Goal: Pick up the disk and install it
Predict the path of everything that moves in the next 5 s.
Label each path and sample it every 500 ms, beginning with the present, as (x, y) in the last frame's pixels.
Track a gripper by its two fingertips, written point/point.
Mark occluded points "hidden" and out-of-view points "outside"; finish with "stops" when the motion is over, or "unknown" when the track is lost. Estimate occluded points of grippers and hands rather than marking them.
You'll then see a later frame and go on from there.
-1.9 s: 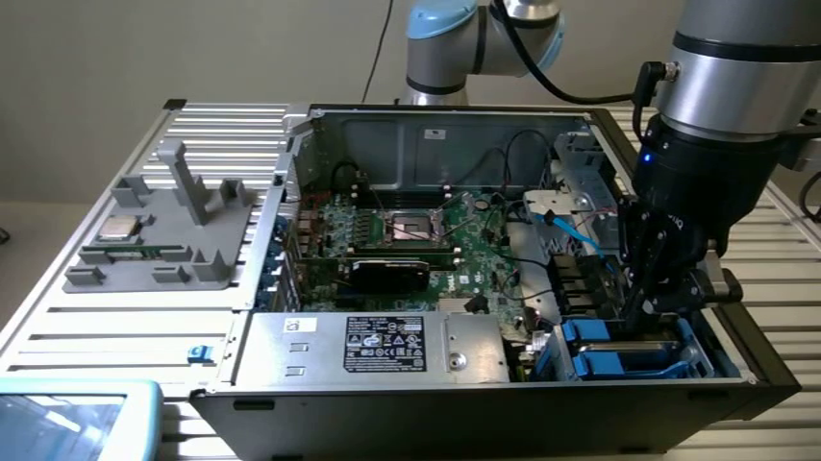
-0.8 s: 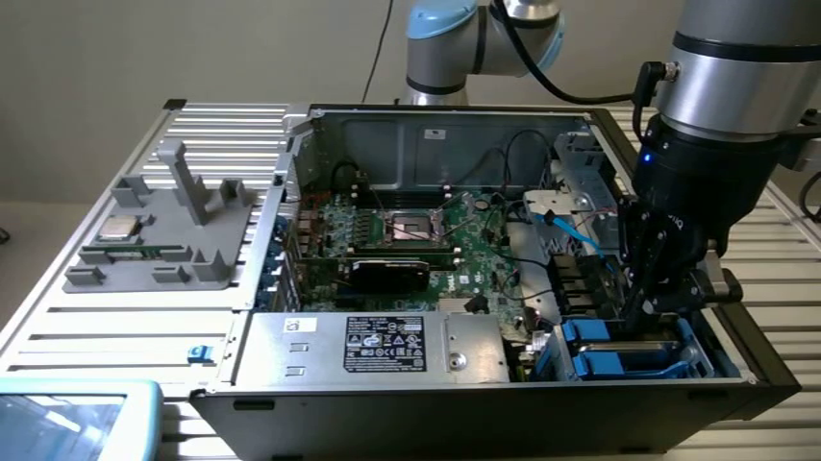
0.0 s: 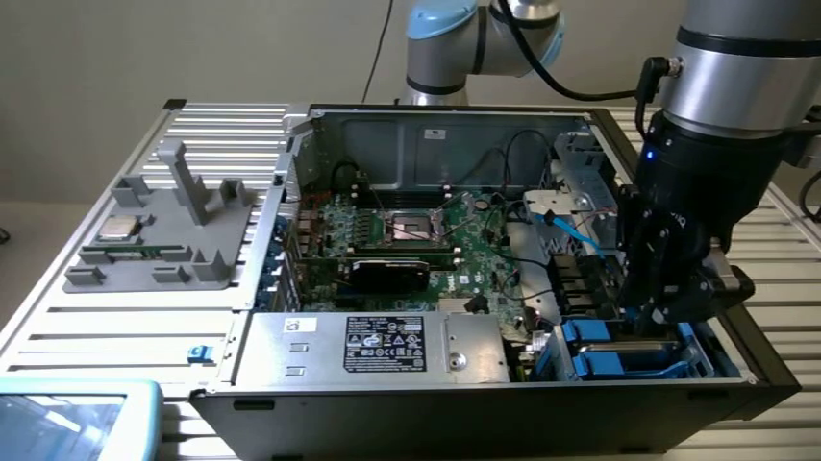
gripper: (648, 329)/(634, 307) (660, 329)/(635, 291) (667, 329)/(637, 285) (675, 323)/(644, 279) (676, 323)/(644, 279) (676, 323)/(644, 279) (676, 323)/(644, 279) (668, 316)/(649, 289) (662, 308)/(654, 297) (659, 302)/(658, 302) (662, 301)/(662, 300)

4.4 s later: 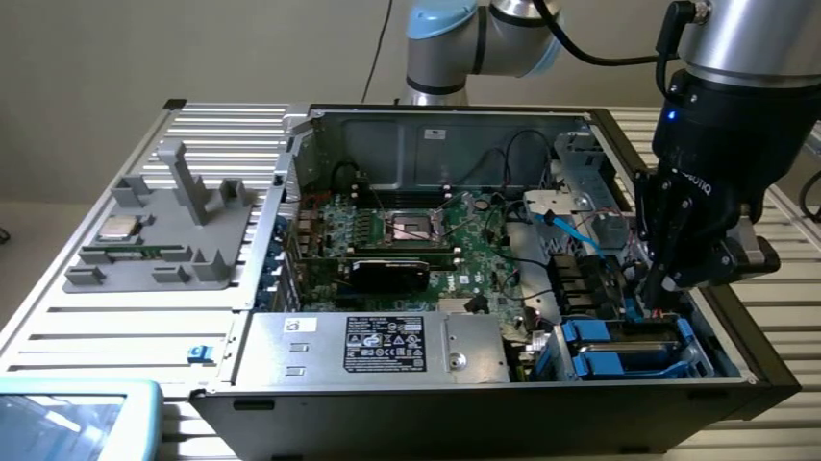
gripper: (658, 303)/(658, 302) (661, 301)/(661, 301) (665, 300)/(664, 299) (667, 298)/(667, 297) (667, 297)/(667, 296) (668, 295)/(668, 295) (670, 293)/(670, 292) (672, 290)/(671, 290) stops

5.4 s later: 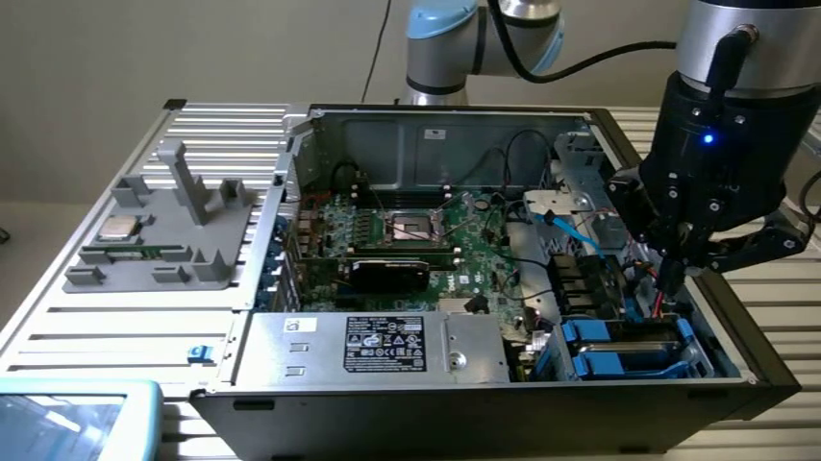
gripper: (668, 285)/(667, 285) (659, 287)/(658, 286) (650, 289)/(649, 288) (645, 289)/(644, 289) (643, 289)/(643, 289) (642, 287)/(641, 287) (641, 285)/(641, 285) (630, 278)/(629, 278) (625, 274)/(625, 274) stops

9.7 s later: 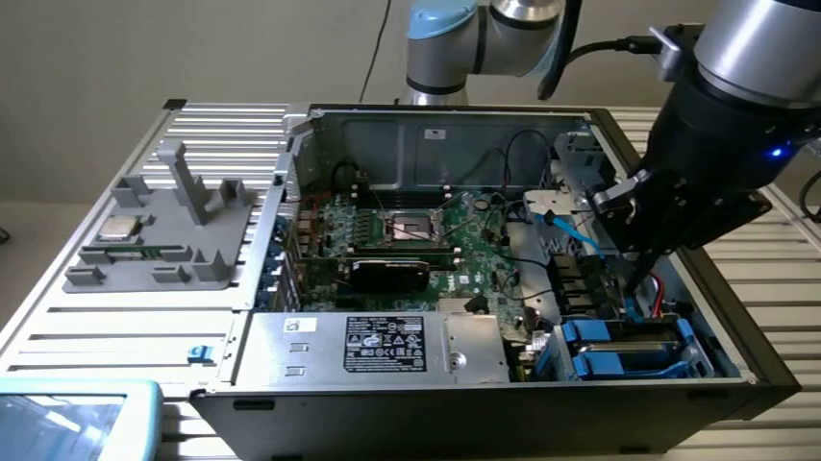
gripper: (629, 272)/(629, 272) (635, 279)/(634, 279) (639, 289)/(638, 289) (641, 306)/(640, 306) (643, 314)/(642, 314) (644, 319)/(643, 319) (643, 324)/(643, 324) (643, 323)/(642, 323) (645, 317)/(644, 317) (653, 314)/(652, 314) (662, 314)/(661, 314)

